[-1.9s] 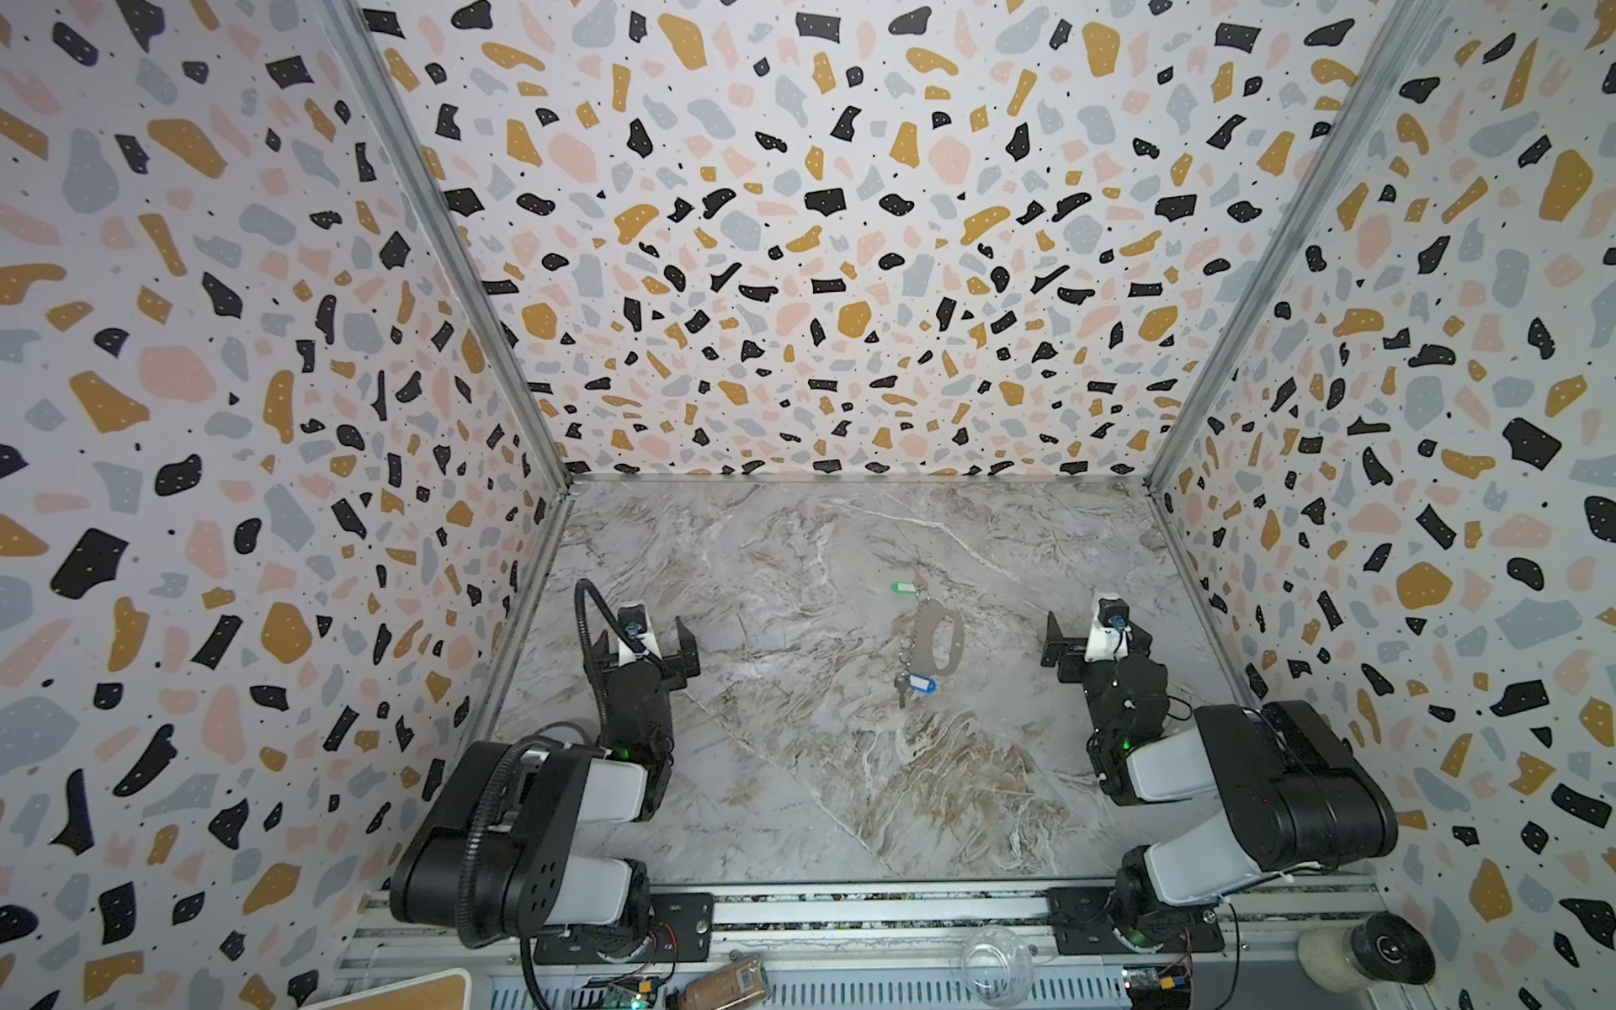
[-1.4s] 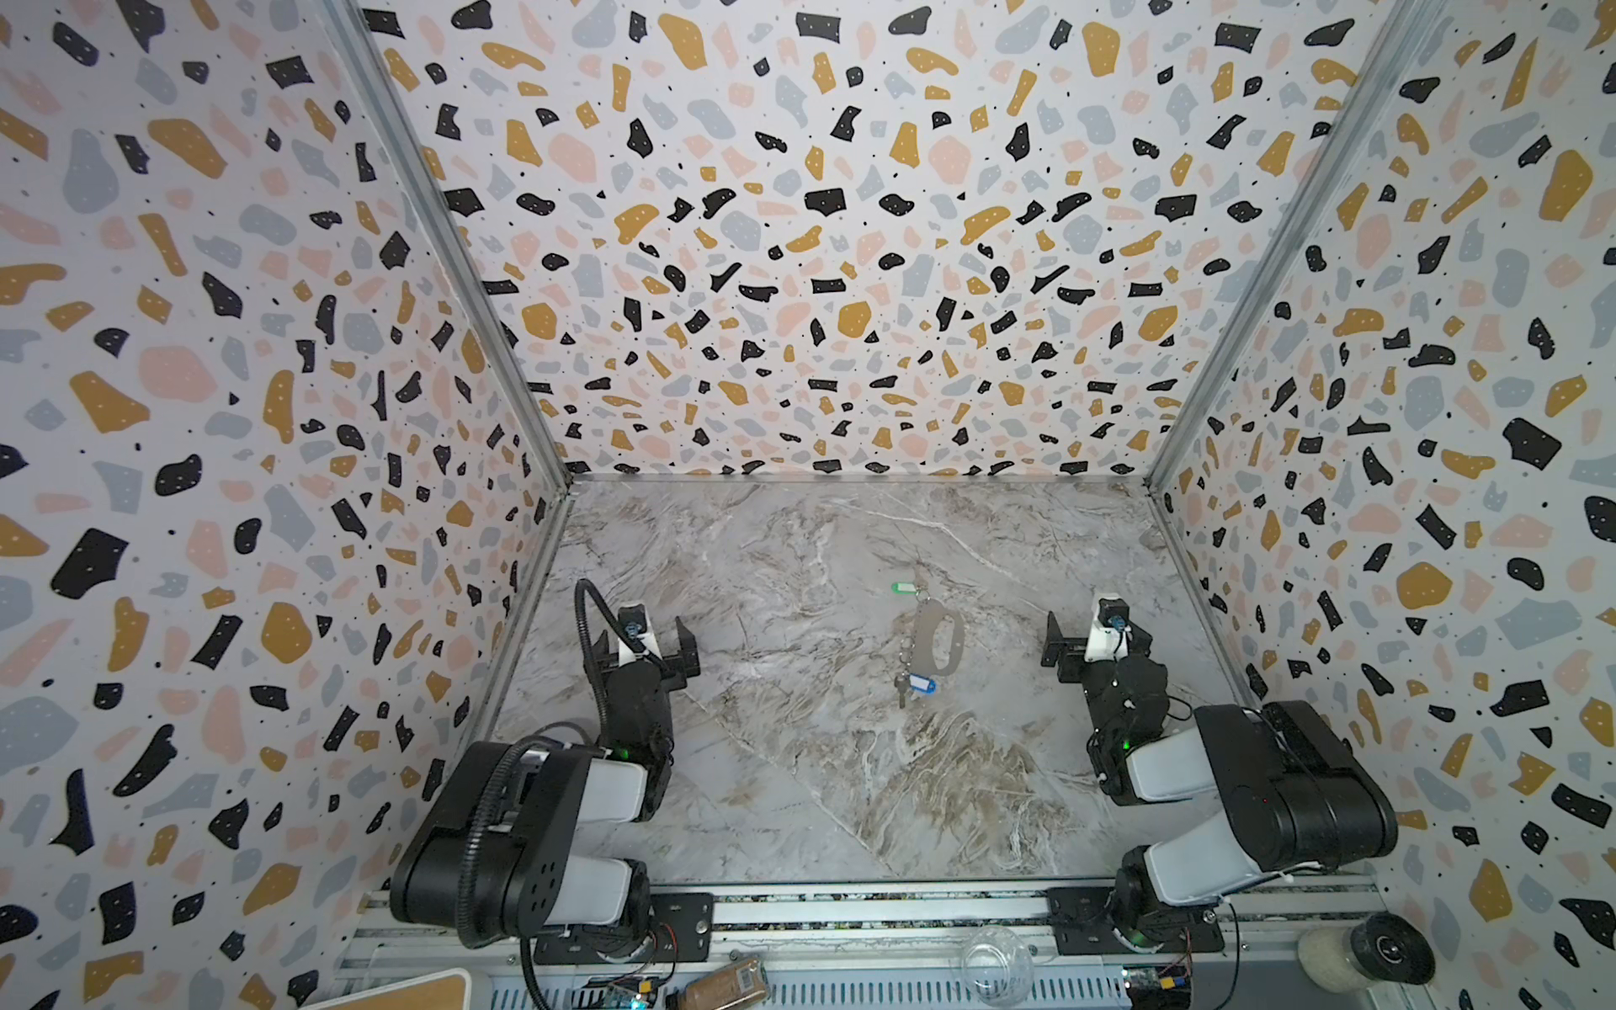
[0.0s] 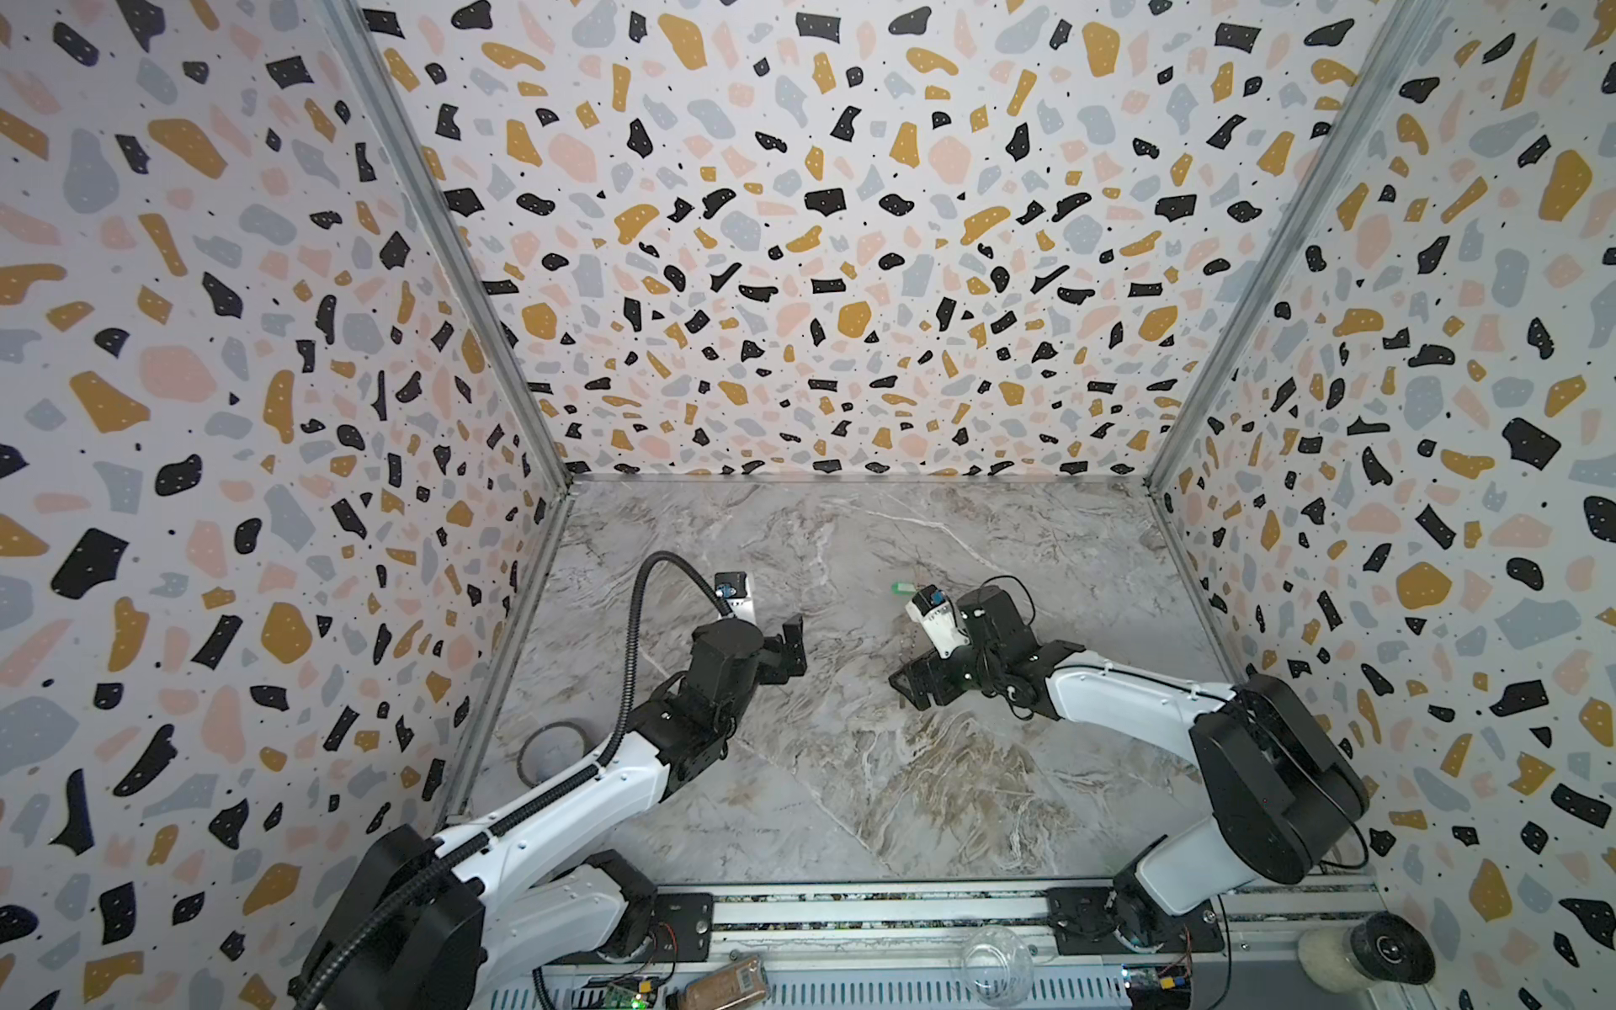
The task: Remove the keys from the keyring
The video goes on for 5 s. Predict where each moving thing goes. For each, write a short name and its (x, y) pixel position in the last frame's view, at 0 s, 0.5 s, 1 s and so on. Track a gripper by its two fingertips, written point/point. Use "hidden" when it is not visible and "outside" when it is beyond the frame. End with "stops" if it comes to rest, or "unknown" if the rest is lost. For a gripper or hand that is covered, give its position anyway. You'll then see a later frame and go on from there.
robot's right gripper: (892, 680)/(931, 658) (889, 691)/(927, 675) (875, 701)/(909, 687) (847, 697)/(880, 681) (920, 636)/(936, 621) (921, 662)/(926, 647) (914, 670)/(917, 651) (911, 672)/(912, 658) stops

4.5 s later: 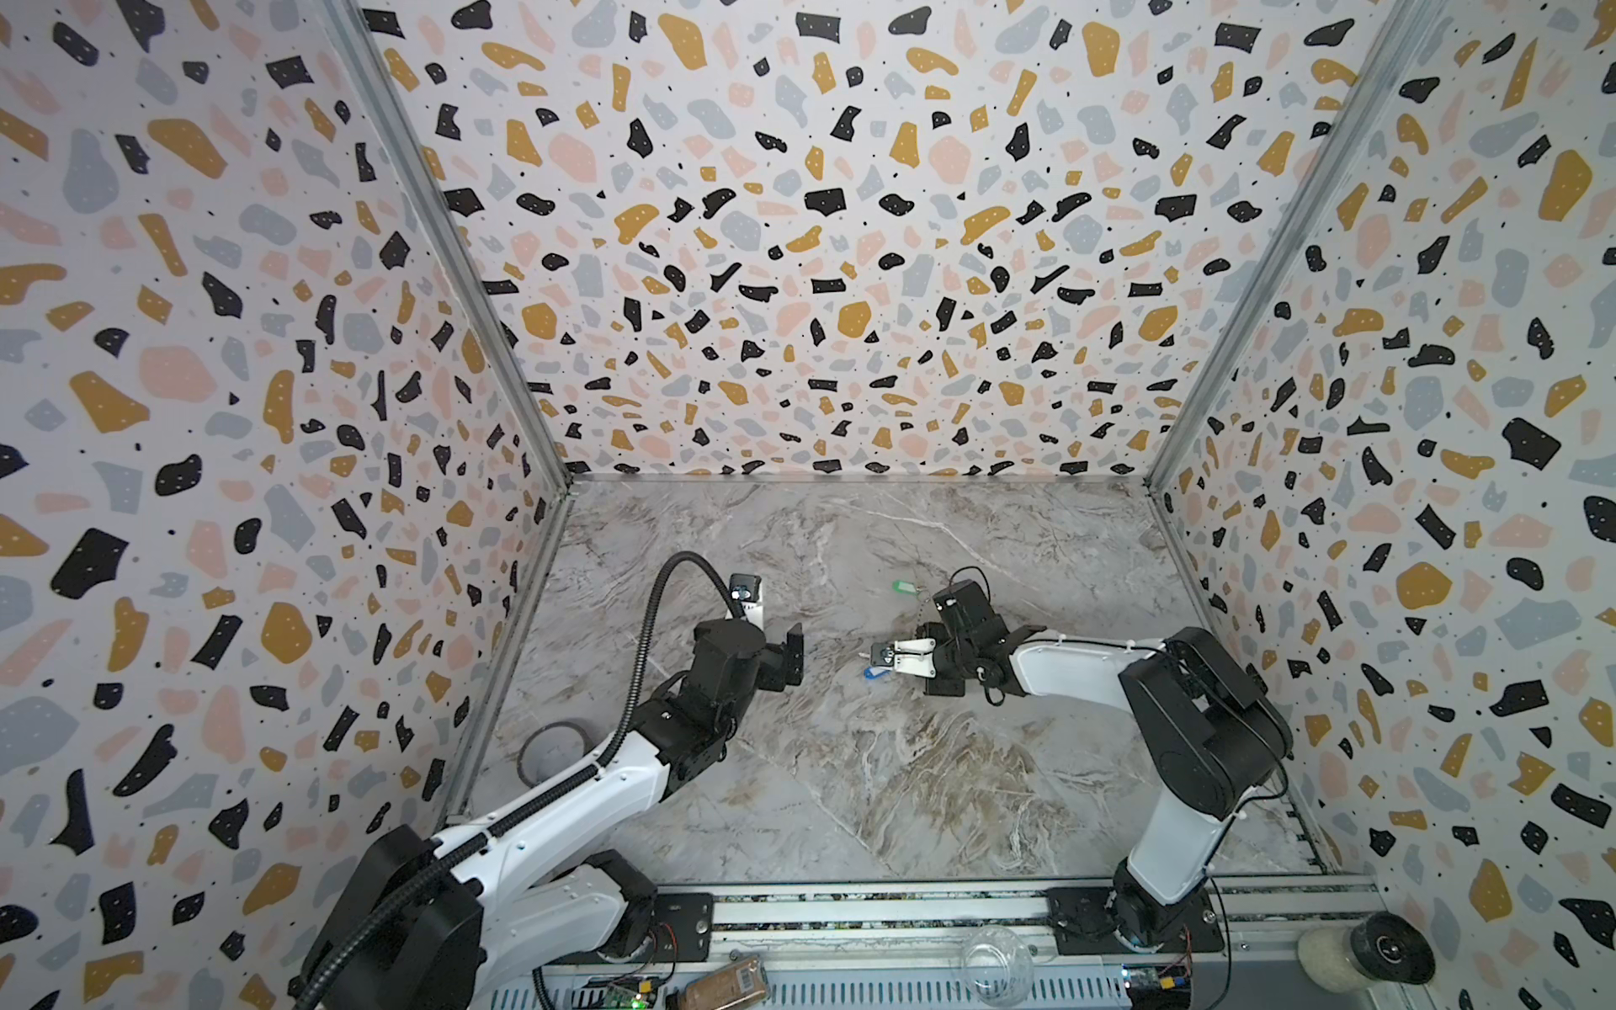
flat metal keyring holder: (934, 641) (927, 643) (919, 644) (920, 635) (913, 643) (891, 652) (891, 649) (902, 658) (896, 658) (892, 660) (907, 670)
key with blue tag: (874, 669) (882, 665) (891, 662) (889, 631) (894, 629) (893, 629) (889, 631) (891, 640) (889, 643) (889, 644) (901, 646)
key with green tag: (904, 588) (900, 596) (896, 603) hidden hidden hidden (889, 654) (893, 676) stops
robot's left gripper: (735, 620)/(796, 629) (730, 612)/(792, 622) (727, 574)/(792, 586) (763, 557)/(815, 580) (806, 578)/(844, 606) (841, 598)/(863, 620) (859, 601)/(878, 622) (872, 608)/(885, 623) (878, 609)/(888, 621) (891, 622)/(891, 623) (897, 627)/(897, 628)
robot's right gripper: (908, 664)/(908, 663) (904, 662)/(904, 661) (897, 643)/(897, 643) (900, 615)/(900, 615) (903, 605)/(903, 605) (905, 610)/(905, 610) (901, 614)/(901, 614) (899, 618)/(899, 618) (898, 623)/(898, 623) (898, 627)/(898, 627) (932, 608)/(938, 570)

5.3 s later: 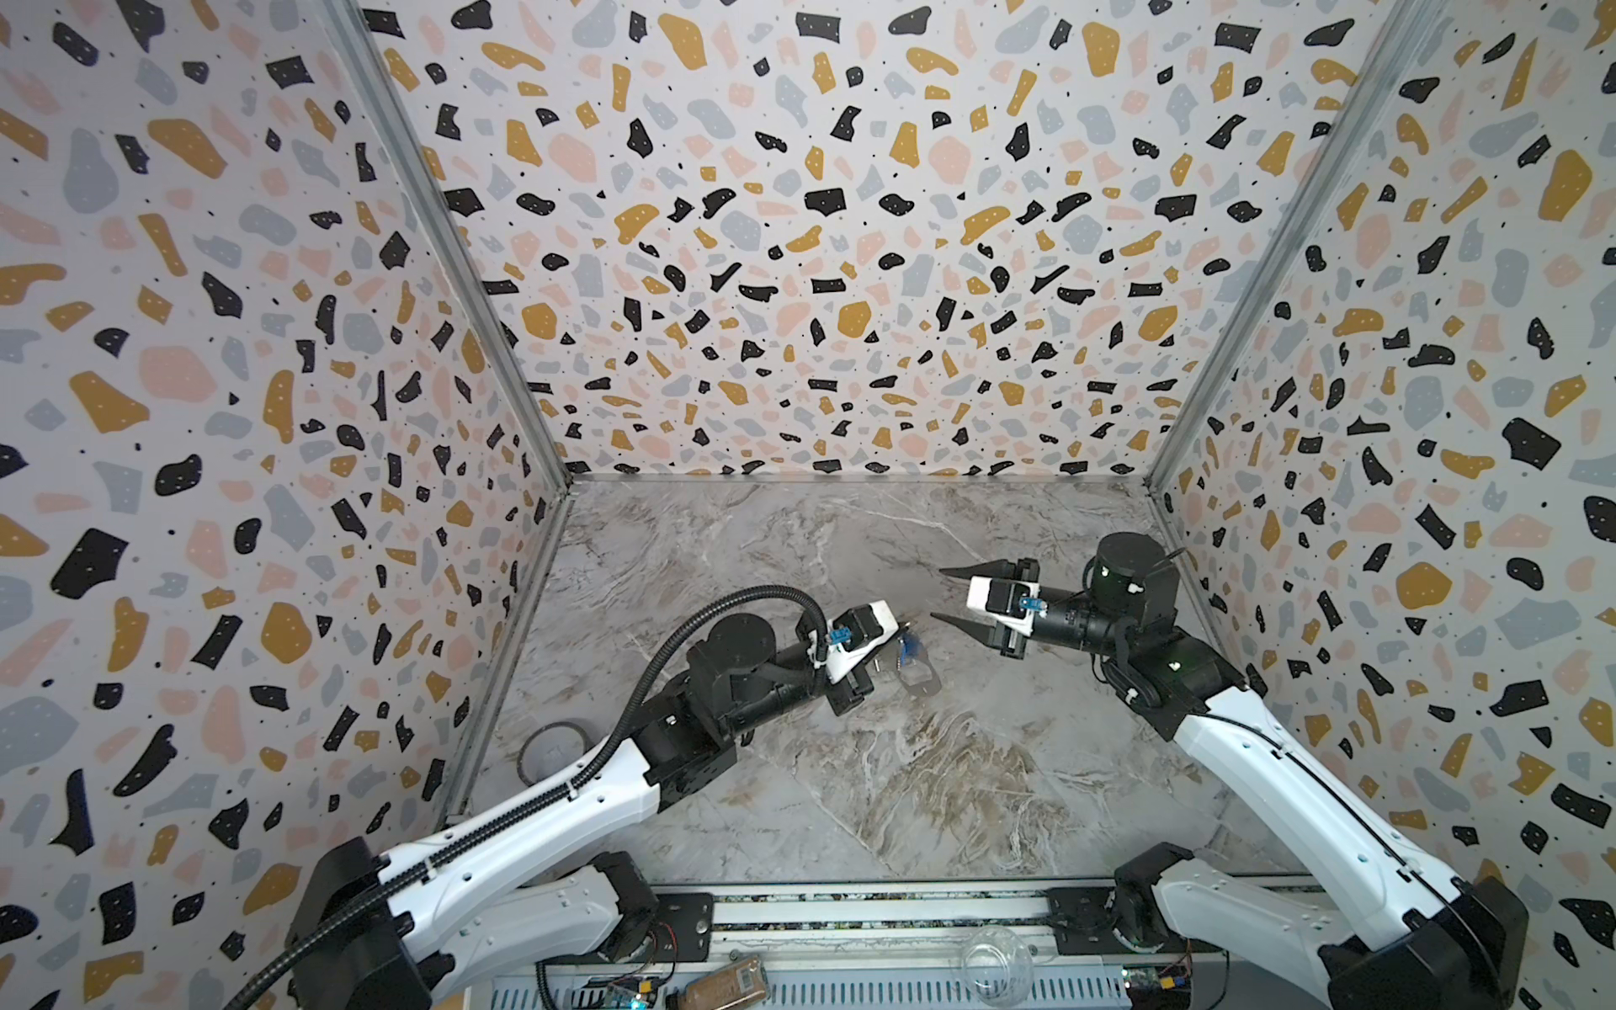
flat metal keyring holder: (917, 667) (899, 672) (912, 674) (920, 674) (922, 676) (921, 676) (919, 674) (901, 669) (881, 662) stops
key with blue tag: (909, 646) (912, 649) (917, 651) (919, 649) (921, 653) (921, 656) (919, 654) (891, 656) stops
robot's left gripper: (904, 627)/(904, 628) (919, 625)/(919, 625) (921, 631)/(921, 631) (921, 628)/(922, 628) (921, 633)/(921, 633) (920, 638)/(920, 639) (905, 611)/(914, 636) (858, 601)/(871, 621) stops
robot's right gripper: (931, 615)/(939, 576) (915, 644)/(923, 590) (921, 644)/(930, 594) (934, 636)/(939, 604) (931, 635)/(933, 619) (927, 636)/(927, 629) (926, 635)/(926, 635) (909, 635)/(909, 635) (896, 622)/(896, 622) stops

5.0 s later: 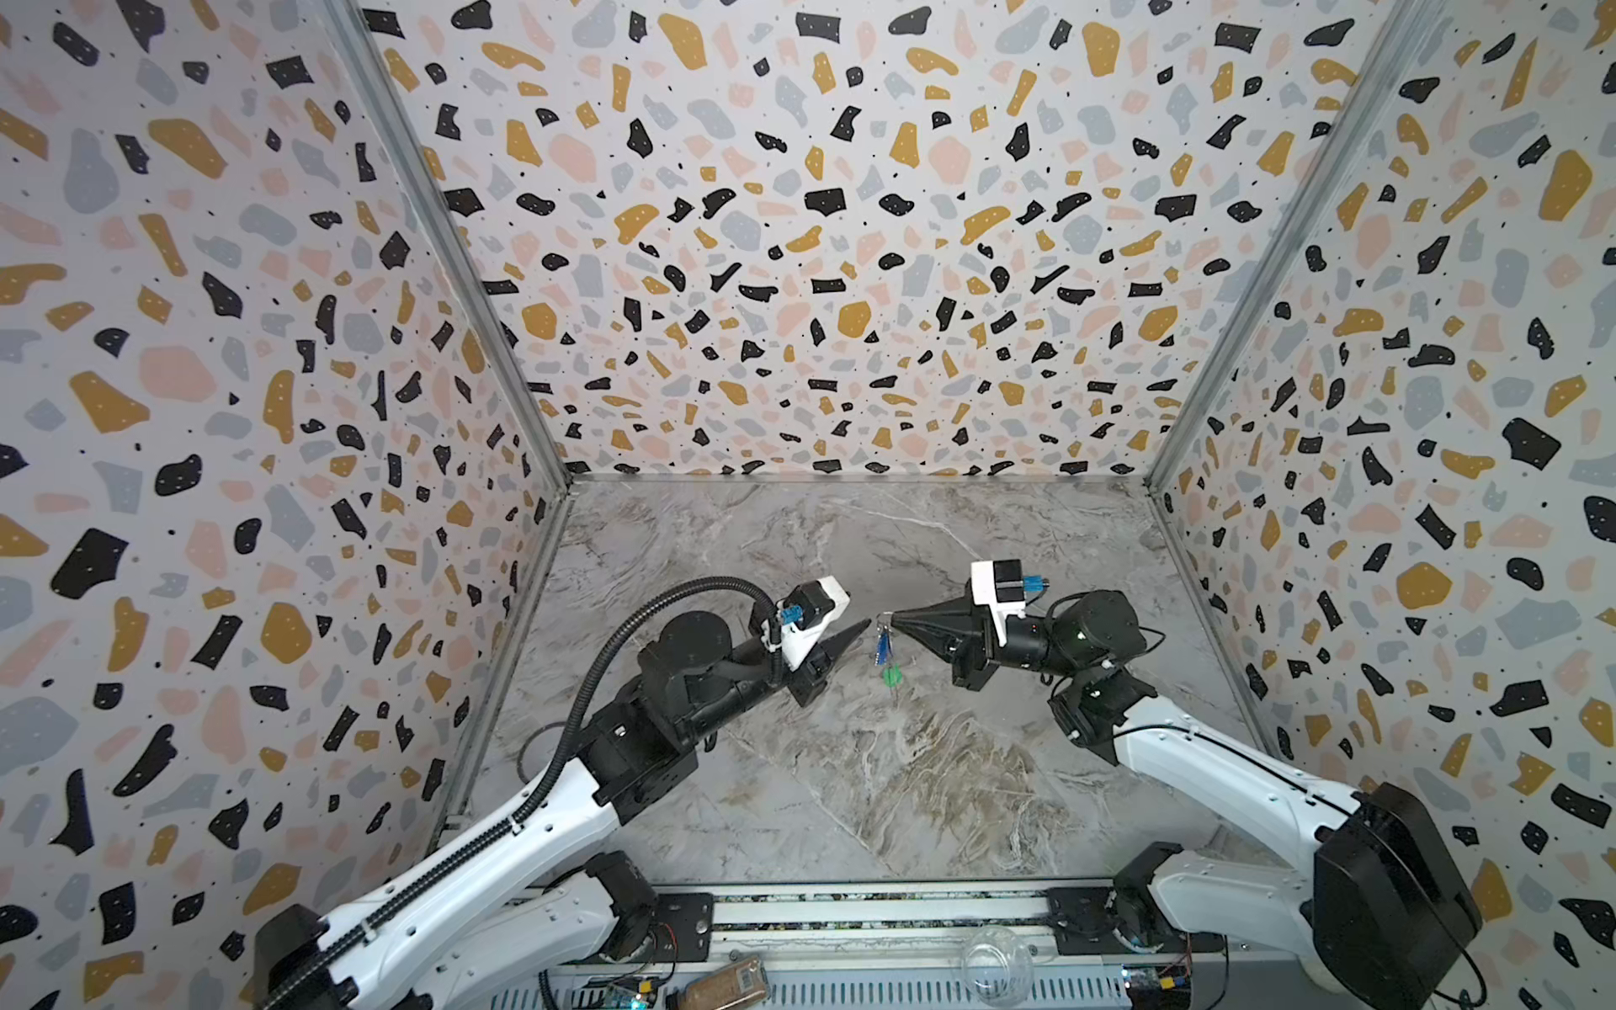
key with green tag: (891, 674) (931, 668) (916, 672) (886, 679) (889, 693) (909, 704) hidden hidden hidden (884, 692) hidden
robot's left gripper: (848, 596)/(866, 620) (862, 604)/(885, 635) (853, 596)/(882, 632) (864, 605)/(883, 629) (841, 599)/(858, 621) (855, 607)/(878, 639) (871, 617)/(896, 655) (858, 614)/(884, 651) (853, 621)/(879, 657) (851, 617)/(871, 641) (870, 627)/(883, 646)

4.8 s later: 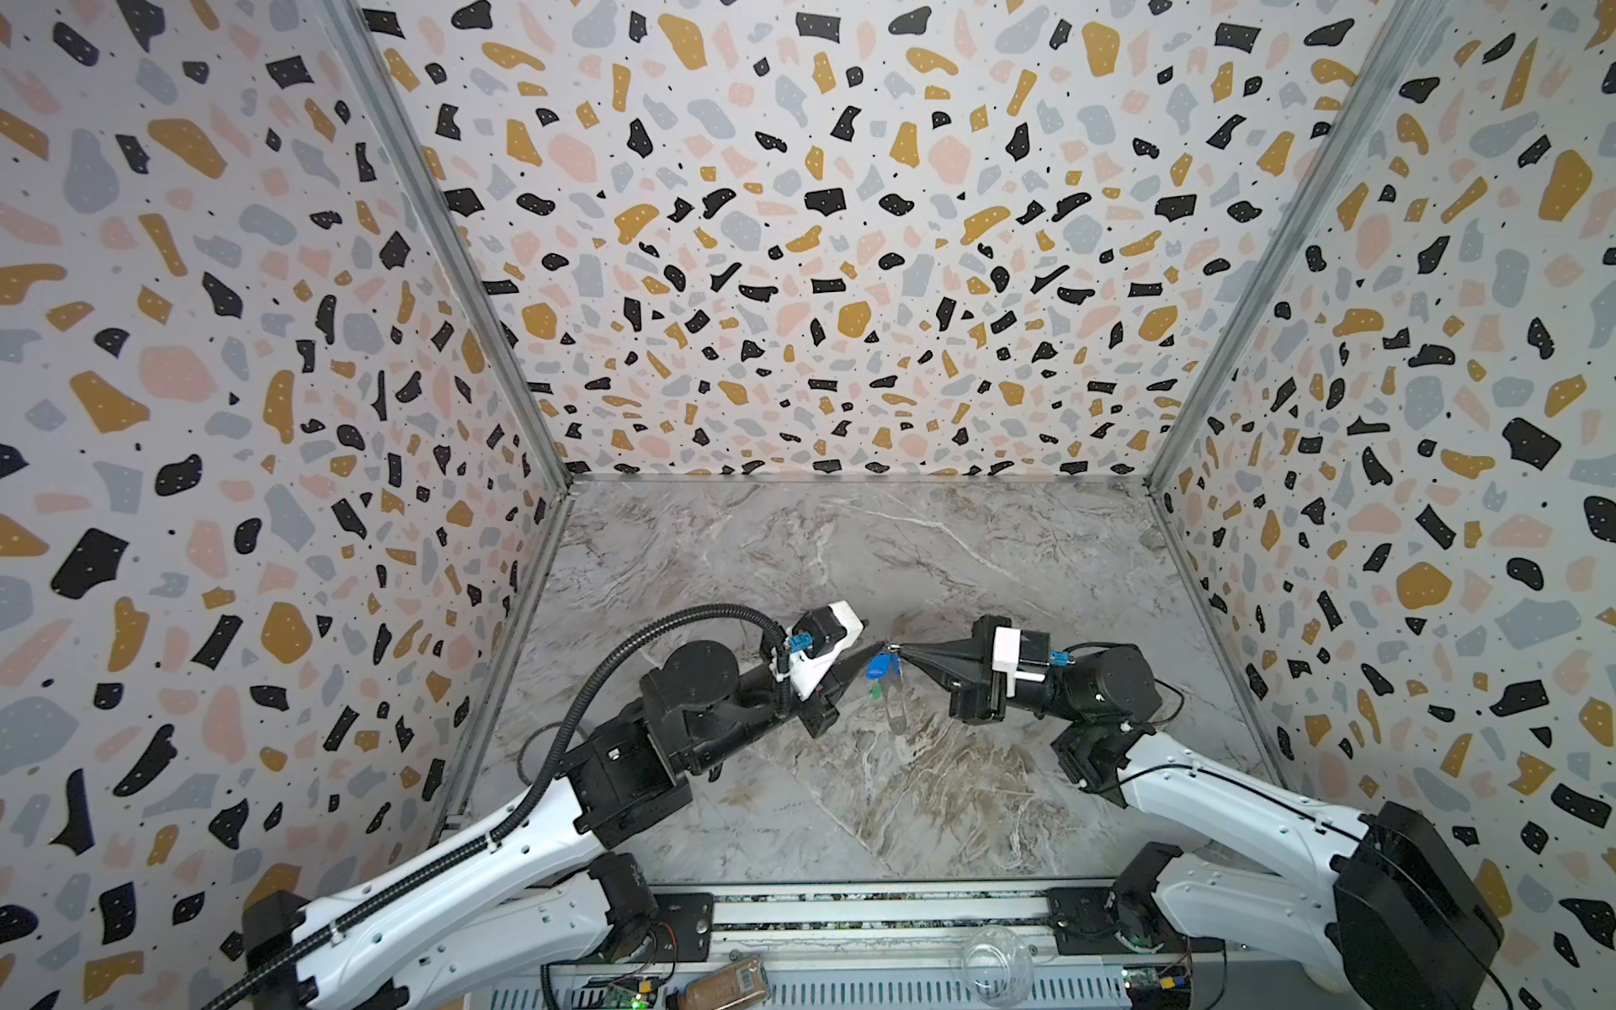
robot's left gripper: (868, 626)/(882, 644) (860, 622)/(877, 647) (876, 632)/(889, 653) (886, 640)/(892, 650) (893, 648)/(893, 648) (902, 645)/(902, 645) (901, 654)/(901, 654) (902, 657)/(902, 657) (900, 657)/(901, 657) (839, 597)/(872, 645) (832, 570)/(893, 638)

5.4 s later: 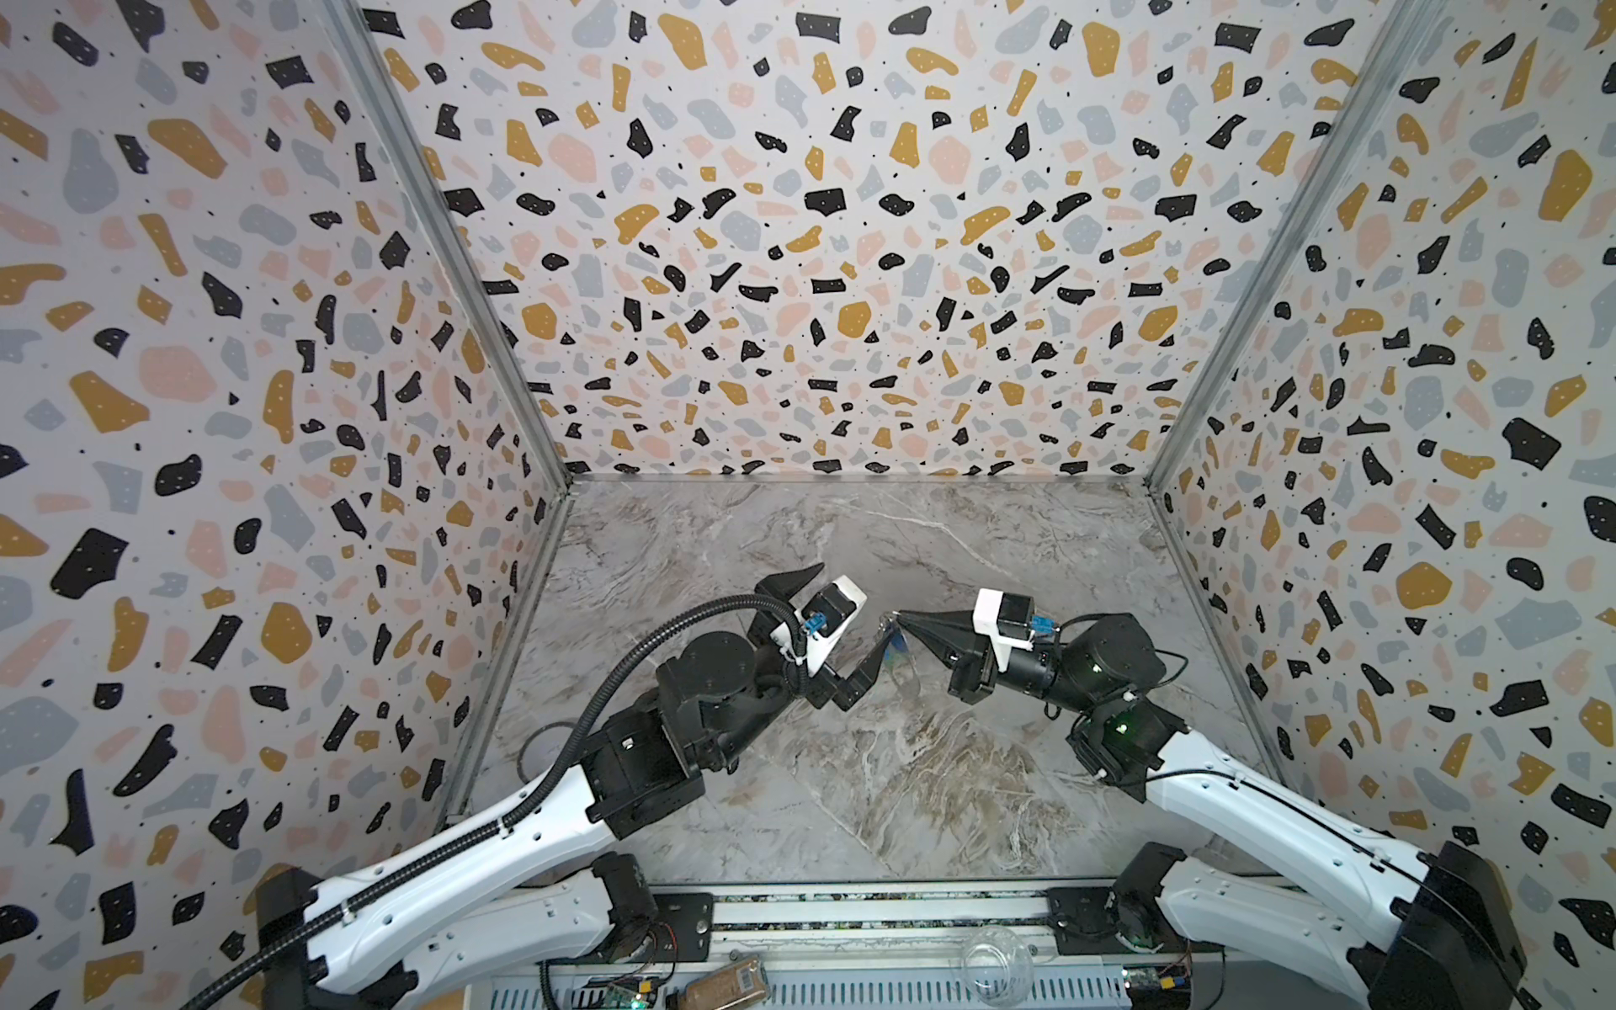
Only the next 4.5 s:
key with green tag: hidden hidden (881, 656) hidden (899, 687) (902, 667) (903, 680) (912, 684) hidden (896, 664)
robot's left gripper: (824, 568)/(887, 630) (819, 585)/(878, 642) (861, 603)/(902, 651) (878, 616)/(898, 640) (894, 626)/(897, 630) (886, 619)/(887, 621) stops

